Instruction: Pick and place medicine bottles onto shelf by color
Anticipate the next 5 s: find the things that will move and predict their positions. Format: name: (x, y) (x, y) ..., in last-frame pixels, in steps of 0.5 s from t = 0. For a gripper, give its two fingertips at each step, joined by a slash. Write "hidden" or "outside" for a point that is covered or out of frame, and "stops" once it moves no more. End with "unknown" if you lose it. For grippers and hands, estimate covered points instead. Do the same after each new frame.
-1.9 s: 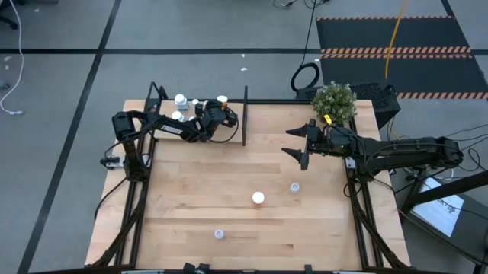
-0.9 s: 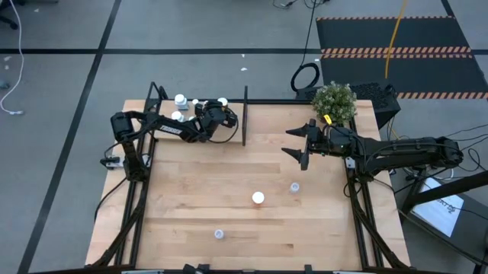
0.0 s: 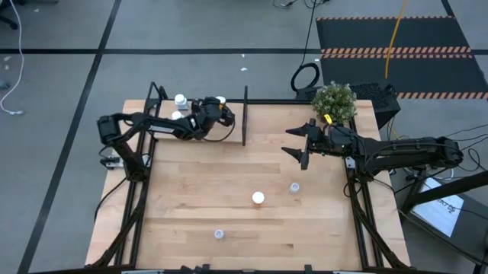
robot's left gripper: (216, 100)/(225, 103) (216, 99)/(225, 103) (216, 101)/(226, 105) (216, 102)/(227, 107) (214, 98)/(227, 103) (214, 122)/(222, 131) (216, 165)/(221, 175) (210, 186)/(213, 197) stops
robot's right gripper: (281, 147)/(285, 132) (281, 147)/(285, 132) (281, 147)/(285, 132) (281, 147)/(285, 132) (281, 147)/(285, 132) (280, 168)/(281, 154) (268, 213)/(267, 195) (256, 208)/(257, 191) (256, 205)/(257, 188) (255, 206)/(255, 192) (254, 203)/(254, 192)

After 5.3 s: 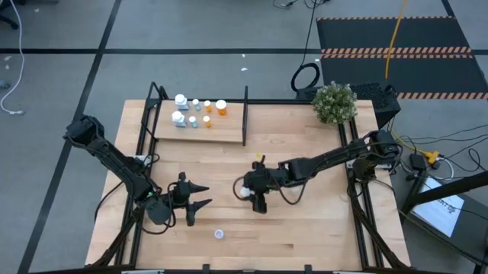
large orange bottle with white cap: (246, 193) (231, 154) (224, 123) (220, 116) (218, 121) stops
robot's left gripper: (210, 189)/(212, 200) (209, 184)/(212, 195) (208, 176)/(212, 185) (209, 173)/(213, 182) (210, 171)/(214, 181) (210, 171)/(215, 180) (211, 171)/(215, 180) (211, 171)/(215, 180) (211, 172)/(215, 181) (211, 172)/(215, 182) (215, 182)/(217, 192)
robot's right gripper: (243, 198)/(243, 187) (225, 158)/(227, 147) (222, 121)/(226, 111) (213, 119)/(216, 110) (215, 124)/(217, 115) (215, 126)/(217, 117) (216, 128)/(217, 118) (216, 128)/(218, 118) (216, 128)/(218, 117) (214, 126)/(217, 114) (216, 130)/(219, 115)

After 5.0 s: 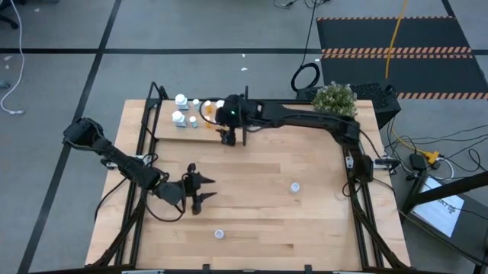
translucent white bottle: (219, 234) (219, 234) (219, 234) (219, 234) (219, 233) (223, 228) (229, 223) (234, 222) (239, 222) stops
robot's left gripper: (215, 182)/(217, 192) (213, 211)/(211, 224) (220, 228)/(217, 245) (220, 226)/(219, 241) (221, 228)/(220, 237) (225, 223)/(224, 232) (227, 220)/(226, 226) (230, 216)/(232, 230) (233, 217)/(237, 229) (238, 216)/(239, 224) (236, 211)/(236, 225)
robot's right gripper: (216, 130)/(219, 115) (239, 169)/(241, 151) (247, 199)/(249, 183) (256, 209)/(256, 195) (259, 210)/(259, 195) (259, 210)/(259, 195) (259, 205)/(260, 191) stops

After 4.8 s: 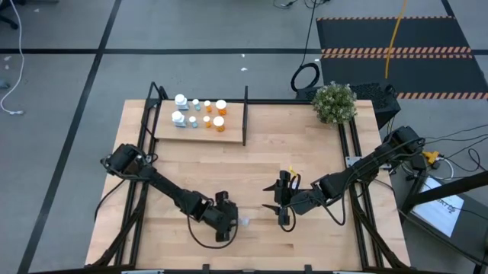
translucent white bottle: (242, 221) (241, 223) hidden hidden hidden (249, 193) (254, 180) (256, 178) (256, 184) (256, 191) (258, 190)
robot's left gripper: (236, 213)/(236, 224) (246, 217)/(242, 232) (248, 219)/(242, 233) (247, 217)/(243, 225) (250, 214)/(248, 222) (252, 183)/(253, 192) (253, 175)/(254, 185) (259, 170)/(260, 179) (258, 173)/(260, 183) (240, 173)/(240, 192) (243, 183)/(238, 200)
robot's right gripper: (262, 204)/(263, 191) (263, 204)/(263, 191) (266, 204)/(267, 190) (268, 205)/(269, 191) (269, 205)/(270, 191) (260, 203)/(261, 188) (254, 191)/(255, 177) (250, 183)/(251, 170) (250, 186)/(250, 177) (253, 199)/(251, 190) (257, 200)/(253, 194)

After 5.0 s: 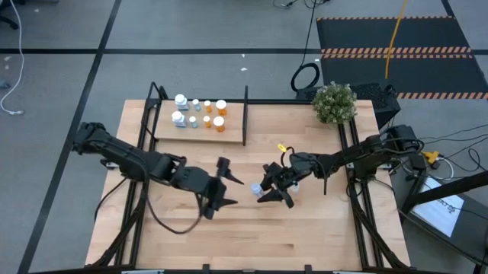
translucent white bottle: (258, 190) (262, 193) (259, 192) (257, 191) (255, 190) (253, 177) (254, 171) (254, 172) (253, 180) stops
robot's left gripper: (243, 183)/(238, 200) (260, 185)/(252, 200) (263, 191)/(254, 202) (262, 192)/(256, 199) (258, 187)/(254, 194) (252, 170)/(253, 178) (252, 163)/(255, 171) (253, 163)/(255, 171) (255, 167)/(252, 186) (251, 174)/(246, 188) (251, 177)/(248, 186)
robot's right gripper: (257, 200)/(253, 194) (261, 203)/(257, 197) (262, 204)/(258, 198) (262, 204)/(258, 198) (259, 201)/(254, 190) (254, 183)/(257, 167) (255, 176)/(258, 165) (255, 174)/(258, 166) (254, 188)/(254, 180) stops

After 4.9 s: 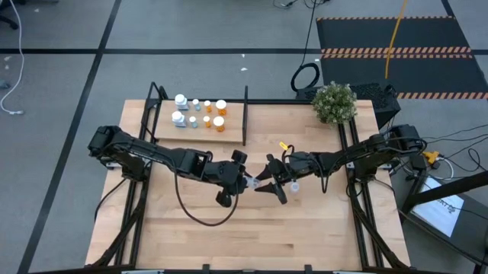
translucent white bottle: (252, 183) (252, 183) (231, 158) hidden hidden hidden hidden hidden hidden hidden hidden
robot's left gripper: (251, 177)/(248, 186) (249, 177)/(246, 185) (231, 155)/(229, 163) (221, 108)/(220, 116) (231, 99)/(228, 106) (232, 99)/(230, 106) (234, 101)/(232, 107) (235, 103)/(233, 110) (233, 104)/(231, 111) stops
robot's right gripper: (254, 189)/(252, 181) (254, 189)/(252, 180) (257, 183)/(256, 170) (264, 184)/(263, 172) (266, 184)/(265, 172) (268, 188)/(267, 176) stops

